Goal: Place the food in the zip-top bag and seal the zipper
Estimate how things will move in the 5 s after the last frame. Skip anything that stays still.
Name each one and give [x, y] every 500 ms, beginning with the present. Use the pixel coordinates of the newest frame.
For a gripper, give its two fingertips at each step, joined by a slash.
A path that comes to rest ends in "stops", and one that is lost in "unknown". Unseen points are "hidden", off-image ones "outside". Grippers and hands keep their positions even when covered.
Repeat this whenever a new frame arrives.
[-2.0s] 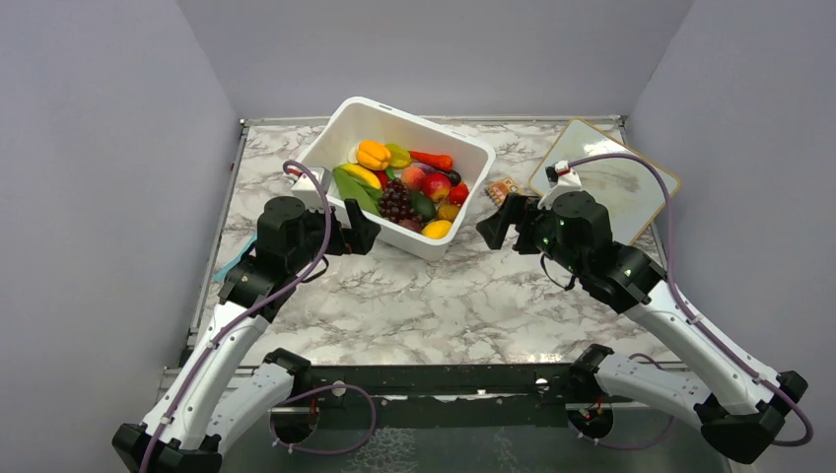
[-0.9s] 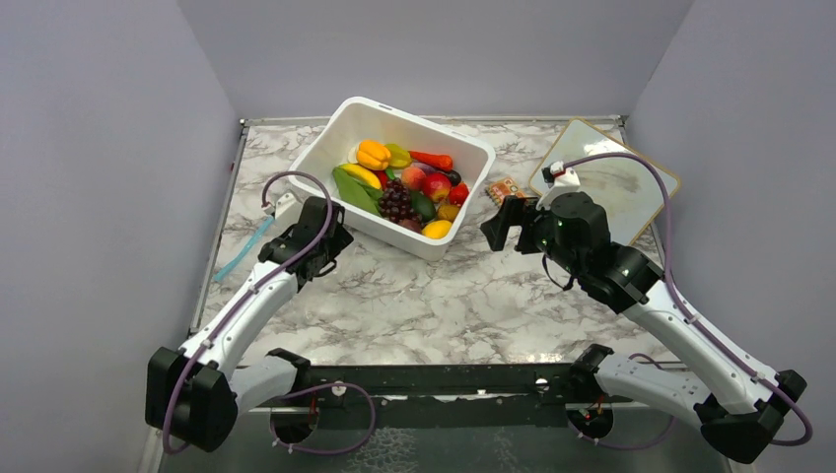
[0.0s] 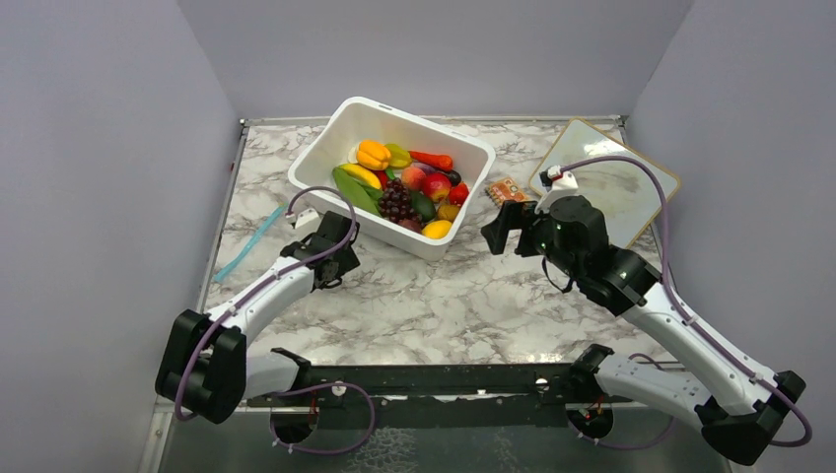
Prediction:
clear zip-top bag with blue zipper: [287, 273] [306, 271] [329, 268] [340, 273] [347, 276] [364, 278] [385, 279] [423, 292] [458, 301] [449, 300] [435, 297]
robot's left gripper: [318, 277]/[346, 262] [343, 268]/[344, 267] [363, 258]/[363, 258] [376, 247]/[376, 247] [379, 246]/[379, 246] [381, 245]/[381, 244] [367, 263]/[387, 247] [369, 279]/[392, 269] [376, 281]/[399, 274] [382, 282]/[405, 278] [363, 248]/[396, 250]
robot's right gripper: [484, 228]/[523, 224] [488, 229]/[525, 225] [471, 243]/[500, 239] [427, 272]/[446, 273] [384, 292]/[402, 290] [384, 299]/[388, 298] [412, 281]/[413, 281] [472, 292]/[474, 292] [510, 297]/[513, 297] [501, 288]/[518, 291] [463, 278]/[484, 277]

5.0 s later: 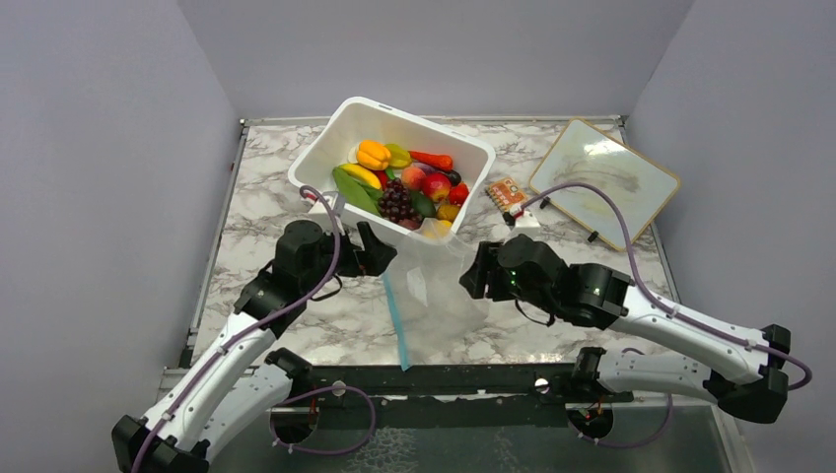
clear zip-top bag with blue zipper: [435, 297] [388, 311] [384, 315] [386, 315] [416, 315] [447, 315] [466, 312] stops
robot's left gripper: [363, 247]/[395, 249] [340, 233]/[376, 236] [336, 241]/[372, 241] [329, 237]/[366, 237] [329, 240]/[367, 240] [335, 252]/[371, 253] [334, 252]/[370, 253] [317, 242]/[357, 244] [291, 241]/[331, 239] stops
robot's right gripper: [462, 278]/[483, 277] [452, 272]/[472, 270] [423, 300]/[441, 298] [427, 322]/[439, 321] [441, 316]/[443, 316] [503, 312]/[505, 312] [508, 283]/[522, 283] [461, 294]/[474, 293] [408, 319]/[421, 314] [403, 322]/[416, 315] [410, 315]/[412, 314]

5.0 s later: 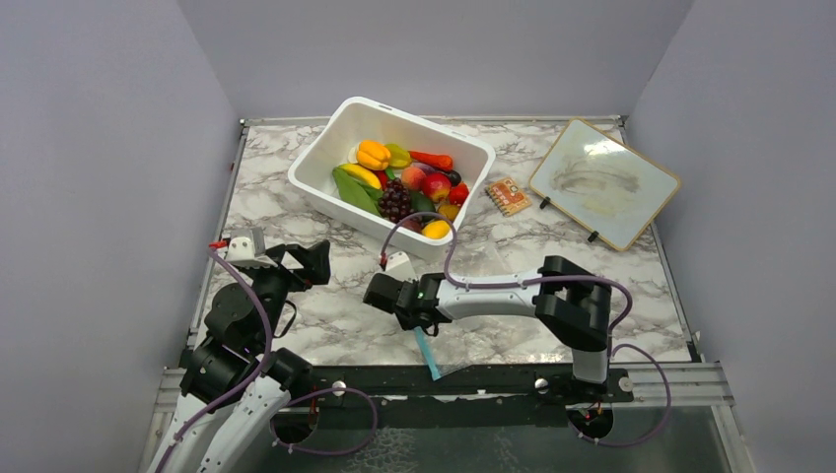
clear zip-top bag with blue zipper: [466, 312] [464, 310] [462, 310] [461, 310] [461, 310] [460, 310] [451, 304] [419, 299] [418, 297] [417, 295] [415, 287]
robot's left gripper: [285, 243]/[326, 240] [309, 244]/[343, 243] [376, 262]/[392, 262] [396, 265]/[402, 265] [400, 273]/[405, 272] [404, 274]/[407, 274] [398, 269]/[398, 269] [379, 259]/[379, 259] [382, 254]/[382, 254] stops
robot's right gripper: [410, 315]/[412, 314] [409, 301]/[410, 300] [414, 296]/[415, 295] [412, 293]/[414, 293] [413, 294]/[414, 294] [412, 294]/[413, 294] [421, 282]/[423, 281] [456, 275]/[457, 274] [417, 291]/[429, 287] [382, 273]/[405, 266] [423, 273]/[426, 272]

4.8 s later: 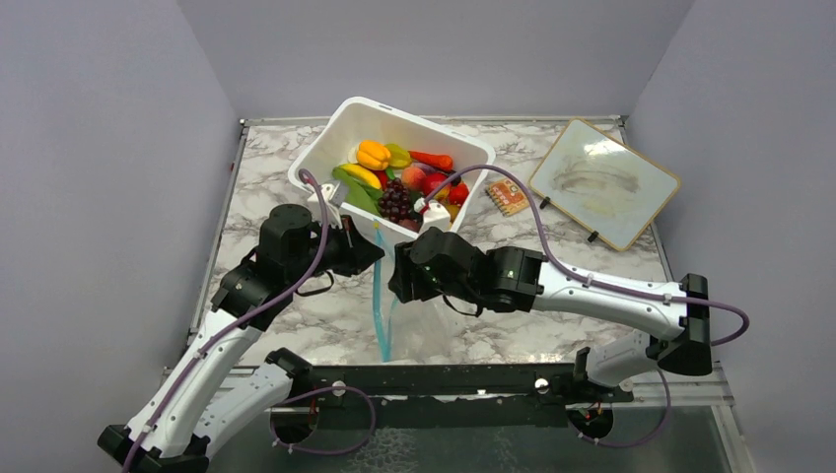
clear zip-top bag with blue zipper: [417, 294] [414, 279] [408, 264] [400, 265] [388, 262] [376, 263] [367, 270] stops
robot's left gripper: [383, 251]/[383, 251] [379, 246]/[381, 247] [383, 246]/[404, 254] [381, 253]/[382, 254] [359, 241]/[360, 241] [362, 252]/[363, 252] [370, 262]/[370, 262] [376, 263]/[376, 263] stops
robot's right gripper: [392, 283]/[411, 276] [438, 264]/[440, 264] [414, 252]/[416, 252] [413, 250]/[415, 249] [439, 259]/[441, 259] [400, 277]/[417, 268] [402, 227]/[422, 214] [410, 186]/[427, 177] [418, 171]/[438, 161] [423, 180]/[442, 169] [424, 188]/[444, 176]

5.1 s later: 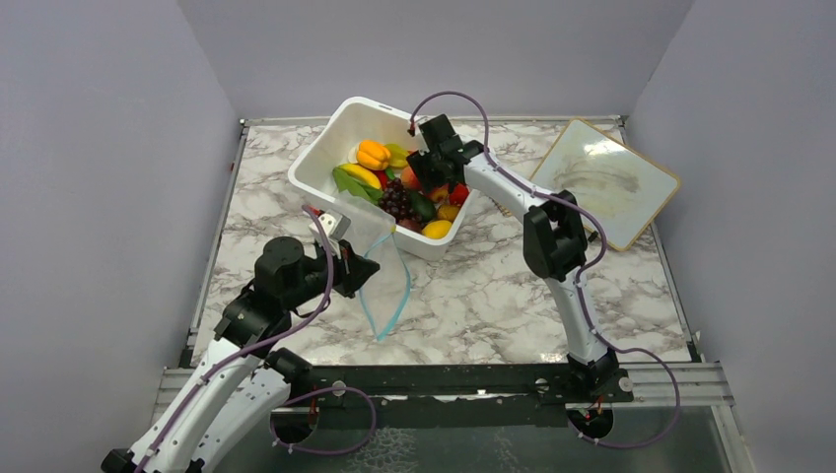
clear zip-top bag with blue zipper: [364, 265] [364, 265] [366, 267] [369, 268] [371, 268] [372, 265] [378, 265] [383, 265] [389, 270] [396, 270] [400, 267]
red pomegranate: [436, 187] [436, 187] [439, 182] [442, 183] [436, 227] [410, 266] [408, 268] [405, 272] [385, 292] [379, 302] [384, 302]
robot's left gripper: [380, 264]/[380, 264] [380, 265]/[381, 265] [381, 264]/[381, 264] [384, 260]/[384, 260] [386, 257]/[386, 257] [388, 253]/[388, 253] [390, 253]/[390, 253] [394, 252]/[394, 252] [394, 257]/[394, 257] [395, 257]/[395, 257] [384, 246]/[392, 248]
robot's right gripper: [425, 187]/[443, 176] [428, 186]/[442, 177] [431, 176]/[446, 167] [439, 175]/[455, 166] [440, 225]/[448, 216] [416, 261]/[420, 252] [408, 259]/[417, 253] [403, 261]/[421, 254] [415, 252]/[433, 240] [426, 258]/[428, 257] [426, 256]/[427, 255]

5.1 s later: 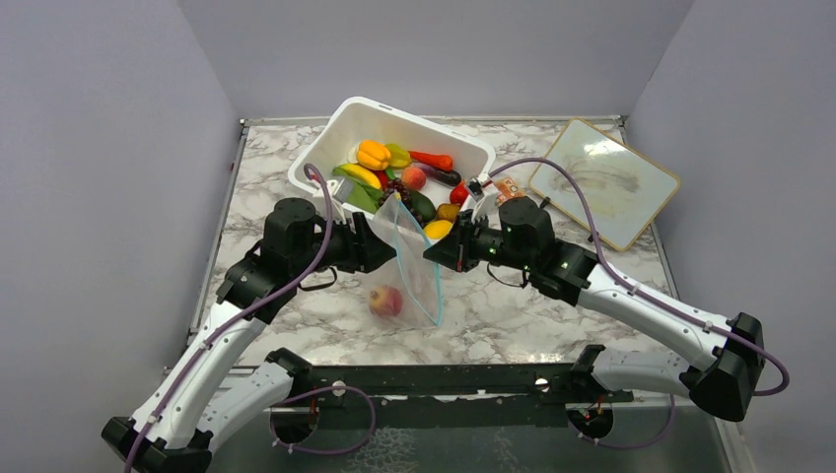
clear zip-top bag with blue zipper: [401, 267] [400, 266] [396, 267] [389, 269] [386, 273] stops
red pomegranate: [385, 302] [391, 302] [384, 300] [366, 296] [356, 294] stops
robot's left gripper: [381, 249]/[396, 251] [390, 252]/[407, 254] [384, 240]/[385, 240] [379, 254]/[379, 254] [384, 260]/[384, 260] [389, 268]/[389, 268] stops
robot's right gripper: [424, 253]/[425, 253] [421, 253]/[422, 253] [429, 252]/[430, 252] [420, 257]/[429, 253] [416, 212]/[430, 199] [423, 176]/[442, 162] [428, 168]/[445, 155] [434, 175]/[451, 159] [438, 169]/[447, 161] stops

